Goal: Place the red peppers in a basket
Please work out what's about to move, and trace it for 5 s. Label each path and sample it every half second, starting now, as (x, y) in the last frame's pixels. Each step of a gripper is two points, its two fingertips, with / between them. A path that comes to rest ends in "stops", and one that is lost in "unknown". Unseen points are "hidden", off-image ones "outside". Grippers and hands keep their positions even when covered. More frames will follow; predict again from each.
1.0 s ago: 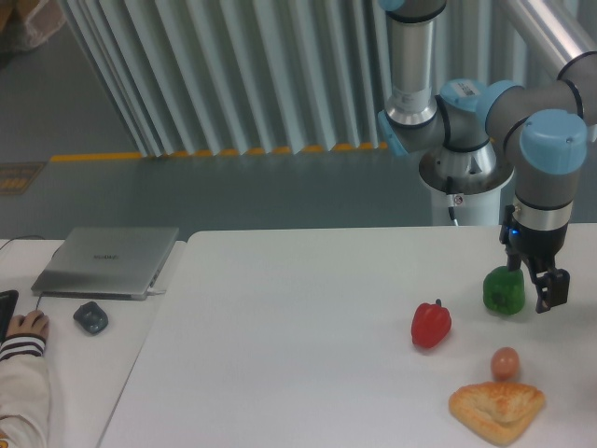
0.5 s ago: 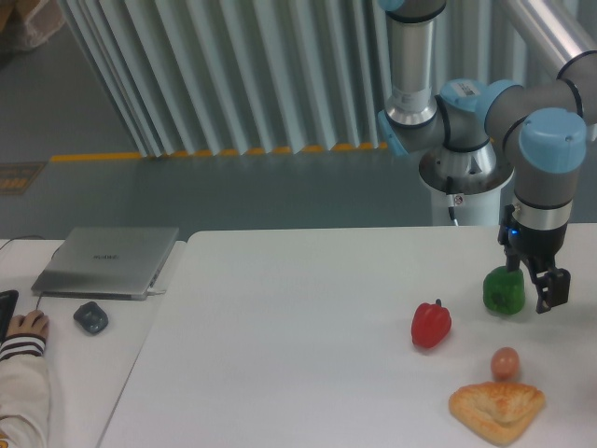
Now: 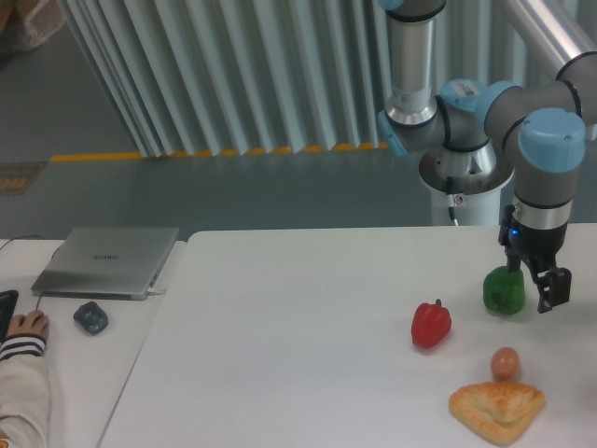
red bell pepper: (431, 326) (431, 326) (431, 326) (431, 326) (431, 326) (431, 326) (431, 326) (431, 327) (440, 326) (458, 323) (476, 320)
gripper: (546, 310)/(515, 273) (548, 312)/(511, 280) (497, 311)/(452, 288) (466, 306)/(420, 291) (457, 305)/(412, 289) (457, 320)/(411, 303) (457, 327)/(412, 310) (457, 333)/(412, 315) (455, 335)/(423, 322) (449, 331)/(430, 323) (478, 324)/(458, 313)

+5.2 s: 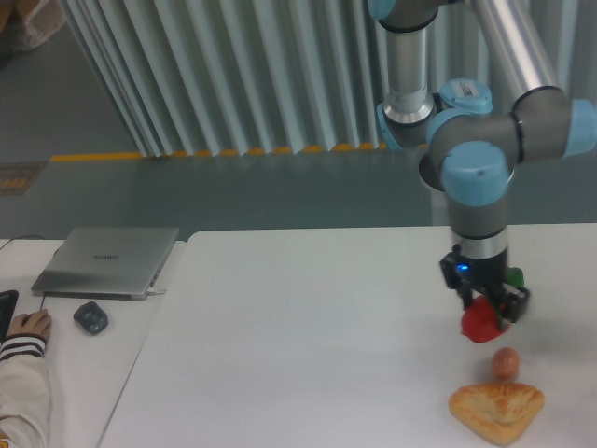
red bell pepper: (482, 319) (567, 316) hidden hidden hidden hidden hidden hidden hidden hidden hidden
gripper: (497, 325)/(477, 313) (588, 322)/(565, 309) outside outside outside outside outside outside outside outside/(582, 273) (531, 291)/(502, 255)

